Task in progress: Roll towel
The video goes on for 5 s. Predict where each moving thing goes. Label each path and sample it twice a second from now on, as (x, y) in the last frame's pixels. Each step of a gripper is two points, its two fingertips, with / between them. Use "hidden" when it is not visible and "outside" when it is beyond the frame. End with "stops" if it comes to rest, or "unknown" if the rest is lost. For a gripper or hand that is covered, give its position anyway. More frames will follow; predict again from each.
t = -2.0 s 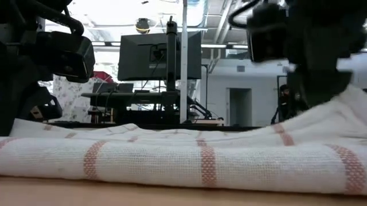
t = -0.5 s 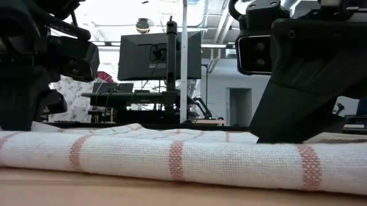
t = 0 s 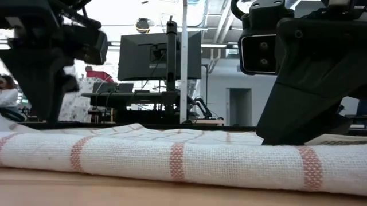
white towel with red stripes: (186, 155) (186, 155) (186, 155) (188, 155) (189, 154) (195, 154) (183, 153) stops
robot's left gripper: (53, 122)/(46, 116) (7, 88)/outside outside (54, 96)/(50, 92) (80, 93)/(77, 91) (84, 143)/(83, 144) (84, 139)/(85, 136) (126, 45)/(125, 38) outside (10, 35)/outside (24, 141)/outside
robot's right gripper: (270, 145)/(269, 166) (272, 147)/(270, 168) (276, 148)/(274, 169) (282, 142)/(278, 163) (275, 80)/(275, 99) (287, 143)/(289, 144) (282, 143)/(278, 141) (250, 35)/(247, 44) outside outside outside

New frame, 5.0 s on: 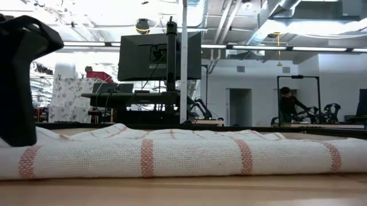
white towel with red stripes: (181, 152) (185, 153) (185, 153) (185, 153) (184, 153) (183, 140) (183, 118) (183, 121) (183, 141) (183, 144) (182, 145)
robot's left gripper: (24, 141)/outside (36, 161)/outside (35, 161)/outside (42, 162)/outside (29, 170)/(13, 180) outside outside (5, 87)/(5, 87) (34, 131)/(34, 131) (57, 132)/(57, 132) (58, 138)/(58, 138)
robot's right gripper: outside outside outside/(365, 131) outside/(339, 144) outside/(356, 162) outside outside outside (338, 130)/(338, 130) (361, 153)/(361, 153) (352, 153)/(349, 156)

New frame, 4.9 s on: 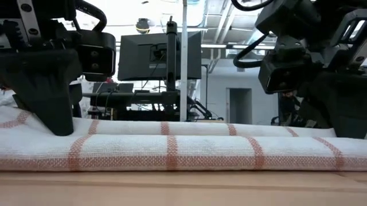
white towel with red stripes: (182, 145) (182, 142) (182, 144) (183, 145) (184, 146) (185, 146) (185, 146) (186, 147) (186, 148) (188, 149) (186, 152)
robot's left gripper: (58, 137)/(58, 137) (57, 140)/(57, 140) (56, 140)/(56, 140) (62, 130)/(62, 130) (78, 144)/(79, 136) (99, 61)/(99, 40) (48, 121)/(44, 99) (86, 143)/(91, 133) (103, 94)/(105, 77) (66, 149)/(66, 136) (36, 170)/(31, 162)
robot's right gripper: (354, 153)/(353, 154) (330, 114)/(322, 127) (303, 52)/(295, 74) outside outside outside outside outside (312, 81)/(303, 100) (341, 160)/(341, 161) outside

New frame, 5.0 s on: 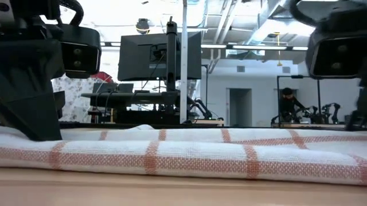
white towel with red stripes: (186, 152) (190, 152) (192, 153) (192, 153) (205, 154) (200, 154) (194, 154) (191, 154) (190, 154) (192, 151) (192, 151)
robot's left gripper: (36, 170)/(31, 162) (74, 126)/(73, 111) (129, 110)/(131, 99) (132, 147)/(134, 143) (122, 154)/(124, 151) (127, 152)/(130, 148) (131, 103)/(131, 96) (124, 141)/(125, 138) (123, 141)/(125, 138) (124, 130)/(126, 127) (168, 34)/(169, 20)
robot's right gripper: outside outside outside outside outside outside outside (336, 150)/(336, 150) (336, 154)/(336, 154) (302, 134)/(302, 134) outside

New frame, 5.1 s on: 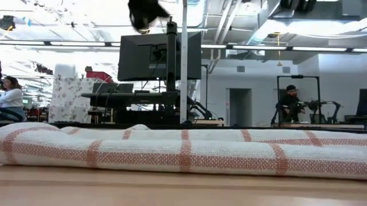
white towel with red stripes: (192, 151) (192, 151) (192, 151) (192, 151) (192, 151) (193, 151) (195, 151) (197, 119) (210, 109) (231, 118) (245, 127)
robot's left gripper: (169, 15)/outside outside (90, 63)/(52, 52) (80, 150)/(38, 176) (99, 154)/(80, 177) (104, 154)/(83, 178) (107, 165)/(105, 168) (21, 105)/(21, 105) (116, 68)/(116, 68) (163, 82)/(163, 82) (184, 105)/(184, 105)

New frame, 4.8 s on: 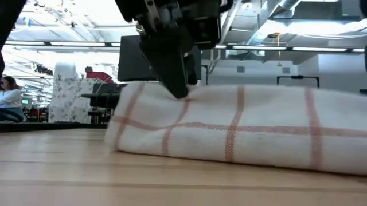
white towel with red stripes: (244, 126) (247, 129) (248, 132) (249, 136) (251, 141) (246, 143) (236, 142) (225, 142) (219, 142) (215, 142) (212, 142)
robot's left gripper: (181, 97)/(180, 97) (187, 109)/(187, 109) (183, 115)/(182, 111) (184, 115)/(182, 111) (195, 87)/(194, 82) (174, 138)/(173, 138) (156, 147)/(159, 146) (111, 121)/(111, 121) (150, 122)/(150, 119) (111, 148)/(107, 150) (140, 84)/(136, 78)

